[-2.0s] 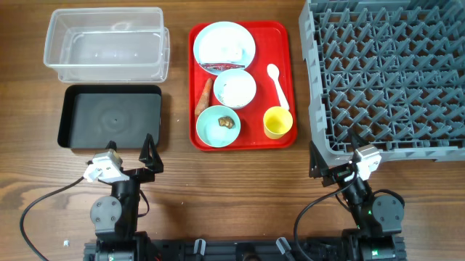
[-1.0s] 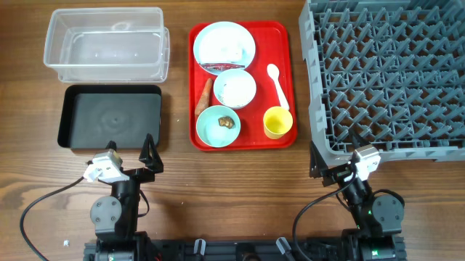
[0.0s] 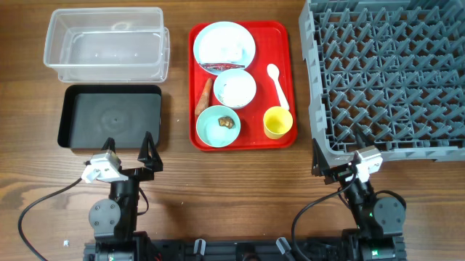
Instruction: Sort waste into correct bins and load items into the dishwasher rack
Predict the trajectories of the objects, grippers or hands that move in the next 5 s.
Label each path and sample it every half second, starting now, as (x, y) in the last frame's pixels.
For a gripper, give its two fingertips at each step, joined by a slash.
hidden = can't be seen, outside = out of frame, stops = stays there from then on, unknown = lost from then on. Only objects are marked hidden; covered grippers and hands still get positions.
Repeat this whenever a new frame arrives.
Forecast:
crumpled white napkin: (232, 51) (232, 51) (232, 51) (232, 51) (232, 51) hidden hidden hidden hidden hidden (132, 51)
robot's left gripper: (112, 138)/(147, 133) (113, 130)/(150, 130) (113, 89)/(152, 86) (154, 44)/(192, 43) (209, 39)/(241, 44) (222, 51)/(243, 53) (232, 53)/(233, 53) (212, 31)/(212, 31) (122, 45)/(149, 30) (158, 53)/(188, 40) (211, 65)/(230, 55)
robot's right gripper: (314, 139)/(352, 127) (316, 138)/(359, 120) (310, 111)/(350, 90) (304, 92)/(339, 76) (301, 91)/(334, 82) (300, 95)/(334, 87) stops

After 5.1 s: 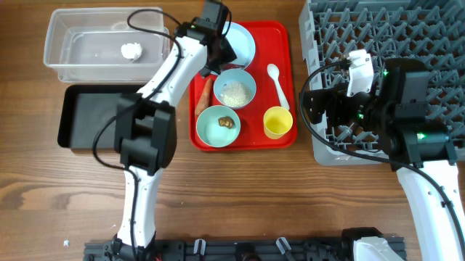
red wrapper: (222, 67) (218, 67) (215, 67) (163, 51) (113, 61) stops
robot's left gripper: (212, 68)/(229, 58) (220, 65)/(224, 62) (215, 63)/(215, 63) (156, 33)/(156, 33) (97, 61)/(121, 34) (79, 59)/(110, 30) (164, 49)/(204, 45) (212, 68)/(244, 74) (249, 76)/(269, 85) (253, 90)/(263, 95) (251, 92)/(255, 93)

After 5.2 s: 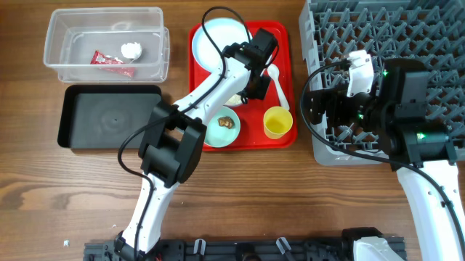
light blue bowl: (232, 87) (232, 86) (217, 72) (155, 84) (124, 101) (118, 110) (107, 106) (100, 99) (93, 92) (96, 94) (102, 93)
white rice: (232, 92) (232, 91) (216, 77) (155, 87) (121, 105) (112, 116) (100, 124) stops
robot's left gripper: (252, 92)/(253, 92) (251, 92)/(251, 92) (246, 65)/(246, 65) (160, 70)/(160, 70) (131, 86)/(131, 86) (125, 100)/(125, 100) (103, 92)/(103, 92) (93, 88)/(93, 88) (81, 84)/(81, 83) stops

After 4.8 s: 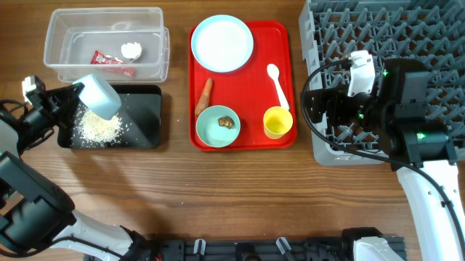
light blue bowl: (98, 96) (108, 89) (121, 86) (171, 81) (220, 76) (253, 75) (262, 83) (265, 86) stops
robot's left gripper: (83, 85)/(83, 85) (94, 78)/(94, 78) (114, 72)/(114, 72) (206, 41)/(206, 41) (268, 77)/(268, 77) (272, 90)/(274, 92) (262, 88)/(273, 98) (240, 109)/(251, 115) (239, 121)/(242, 122) (234, 109)/(234, 109) (147, 84)/(147, 84)

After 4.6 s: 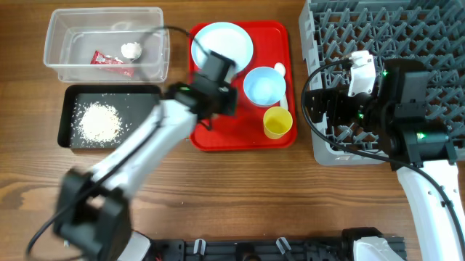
green bowl: hidden (103, 105) (103, 101) (109, 104) (109, 100) (172, 80) (220, 102) (228, 108) stops
brown food scrap: hidden (101, 113) hidden hidden (111, 129) hidden (111, 129) (111, 129) (111, 129) (111, 129) hidden
robot's left gripper: (226, 97)/(226, 97) (130, 85)/(131, 85) (100, 91)/(100, 91) (100, 94)/(100, 94) (96, 91)/(96, 91) (170, 68)/(170, 68) (243, 107)/(243, 107) (236, 115)/(245, 120) (215, 82)/(237, 89) (195, 82)/(214, 87) (197, 88)/(210, 91)

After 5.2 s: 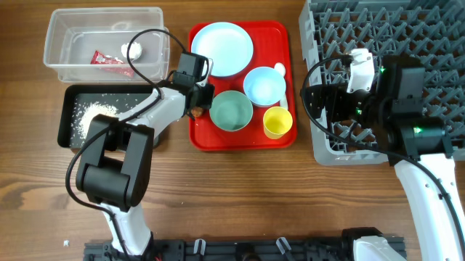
carrot: (200, 97) (200, 97) (191, 92) (147, 70) (111, 111) (119, 121) stops
robot's left gripper: (197, 91)/(210, 94) (202, 96)/(206, 97) (201, 87)/(206, 88) (142, 75)/(148, 73) (108, 109)/(113, 106) (109, 123)/(125, 109) (137, 89)/(158, 81) (228, 91)/(251, 98) (255, 83)/(275, 93) (260, 107)/(277, 116) (259, 111)/(273, 120)

